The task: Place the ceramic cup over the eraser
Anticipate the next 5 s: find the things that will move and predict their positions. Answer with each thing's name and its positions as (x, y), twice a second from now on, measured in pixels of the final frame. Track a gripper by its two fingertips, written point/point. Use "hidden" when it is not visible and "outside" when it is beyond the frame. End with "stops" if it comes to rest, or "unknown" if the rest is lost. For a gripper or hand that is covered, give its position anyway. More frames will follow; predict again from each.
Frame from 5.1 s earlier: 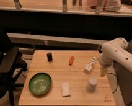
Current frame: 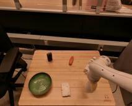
robot's right gripper: (93, 89)/(86, 74) (92, 90)/(86, 75) (92, 90)/(85, 76) (91, 91)/(84, 76) (91, 92)/(84, 77) (91, 92)/(84, 78) (91, 93)/(84, 78) (92, 94)/(84, 79) (92, 95)/(84, 80) (92, 95)/(84, 81) (92, 95)/(84, 82)

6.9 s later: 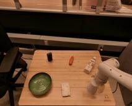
robot's right gripper: (100, 92)/(93, 78) (98, 92)/(91, 78) (95, 89)/(91, 82) (94, 87)/(92, 84) (93, 87)/(92, 85) (93, 87)/(91, 84) (94, 90)/(90, 83) (93, 89)/(90, 84) (94, 89)/(90, 83) (94, 90)/(89, 83) (91, 85)/(91, 84)

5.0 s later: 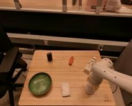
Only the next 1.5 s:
white ceramic cup: (91, 87) (88, 76) (82, 62) (77, 59)
robot's right gripper: (91, 85)/(91, 84) (89, 73)/(88, 72) (81, 59)/(80, 59) (75, 55)/(75, 54)

